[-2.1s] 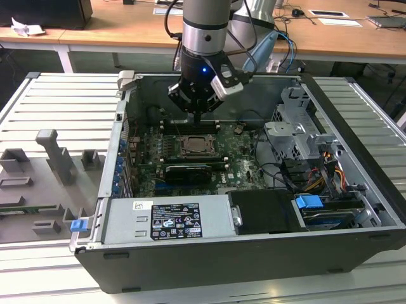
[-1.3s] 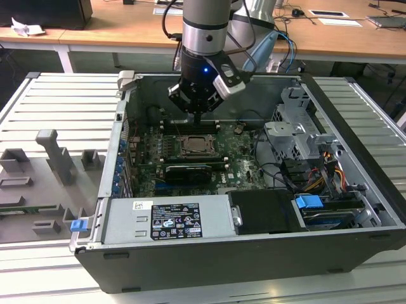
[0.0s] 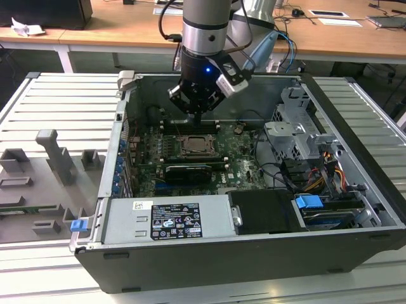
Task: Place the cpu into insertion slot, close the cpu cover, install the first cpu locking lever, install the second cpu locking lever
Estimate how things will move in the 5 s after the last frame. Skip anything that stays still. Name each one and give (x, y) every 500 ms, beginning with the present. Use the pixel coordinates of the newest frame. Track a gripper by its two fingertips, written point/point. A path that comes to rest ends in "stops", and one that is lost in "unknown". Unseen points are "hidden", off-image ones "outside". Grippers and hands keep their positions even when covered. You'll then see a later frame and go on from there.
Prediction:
gripper: (196, 128)/(196, 128) (196, 128)/(196, 128) (196, 128)/(196, 128) (196, 128)/(196, 128) (195, 128)/(195, 128) (190, 128)/(190, 128) (190, 129)/(189, 129) (190, 129)/(189, 129) (183, 130)/(183, 130) (170, 131)/(170, 131) (167, 127)/(166, 127)

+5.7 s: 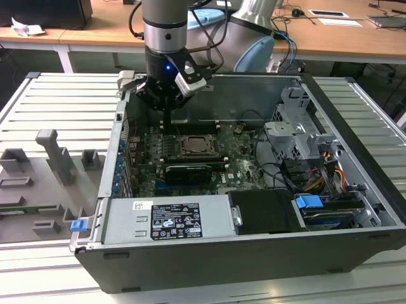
metal CPU locking lever: (177, 129) (179, 128) (182, 128) (186, 129) (188, 129) (188, 130) (191, 131) (192, 132) (193, 134) stops
gripper: (167, 125)/(167, 125) (171, 123)/(171, 123) (182, 124)/(182, 124) (193, 126)/(192, 126) (193, 123)/(192, 123) (193, 125)/(193, 125) (196, 127)/(196, 127) (199, 129)/(199, 129) (201, 131)/(201, 131) (202, 133)/(202, 133) (202, 134)/(202, 134)

